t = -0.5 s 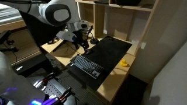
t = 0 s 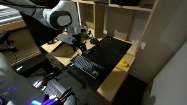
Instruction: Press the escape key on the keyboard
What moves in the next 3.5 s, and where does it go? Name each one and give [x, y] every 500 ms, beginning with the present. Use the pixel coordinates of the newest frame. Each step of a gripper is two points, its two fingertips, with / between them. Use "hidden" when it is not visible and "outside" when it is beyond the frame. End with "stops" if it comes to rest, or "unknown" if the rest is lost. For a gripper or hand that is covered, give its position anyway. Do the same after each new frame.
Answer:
black robot gripper: [83, 55]/[84, 54] [77, 53]/[78, 52] [72, 52]/[73, 51] [72, 52]/[73, 51] [75, 52]/[76, 52] [76, 53]/[77, 53] [77, 55]/[78, 54] [78, 55]/[78, 55]

